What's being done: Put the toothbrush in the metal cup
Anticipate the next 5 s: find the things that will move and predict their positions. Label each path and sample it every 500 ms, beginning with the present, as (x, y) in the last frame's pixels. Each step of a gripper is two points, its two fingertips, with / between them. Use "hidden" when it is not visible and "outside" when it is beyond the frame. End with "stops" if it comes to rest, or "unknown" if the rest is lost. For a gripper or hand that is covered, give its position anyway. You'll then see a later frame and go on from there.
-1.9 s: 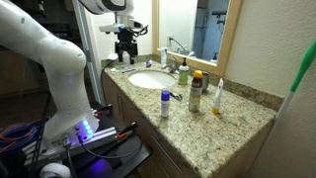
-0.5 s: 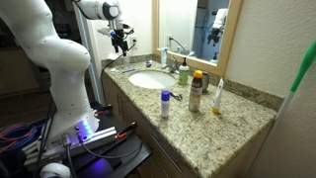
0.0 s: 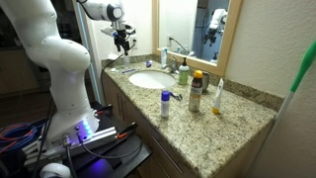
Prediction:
gripper: (127, 55)/(120, 51) (131, 55)/(125, 51) (132, 54)/(126, 49) (134, 63)/(128, 58) (135, 66)/(130, 62) (137, 67)/(132, 63) (139, 70)/(134, 66) (141, 72)/(135, 68) (139, 72)/(134, 68) (138, 70)/(135, 68) (138, 69)/(138, 69)

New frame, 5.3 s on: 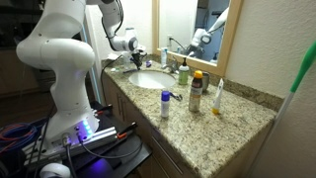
blue toothbrush: (133, 70) (144, 61) (157, 51) (176, 41) (193, 33) (200, 39) (207, 45) (211, 49) (215, 52) (214, 54) (212, 57)
gripper: (139, 69)/(139, 69) (152, 53)/(152, 53) (162, 47)/(162, 47) (184, 36)/(184, 36) (199, 27)/(198, 27) (207, 27)/(206, 27) (218, 36)/(218, 36) (216, 42)/(216, 42) (221, 45)/(221, 45) (221, 46)/(221, 46) (216, 53)/(216, 53)

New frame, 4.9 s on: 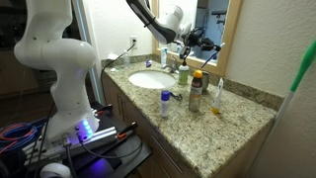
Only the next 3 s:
blue toothbrush: (213, 55) (212, 62) (215, 65) (214, 67) (211, 70) (209, 72) (208, 74)
gripper: (219, 50)/(219, 49) (217, 58)/(217, 58) (222, 59)/(222, 58) (220, 59)/(220, 59) (216, 65)/(216, 65) (214, 68)/(214, 67) (209, 66)/(209, 62)

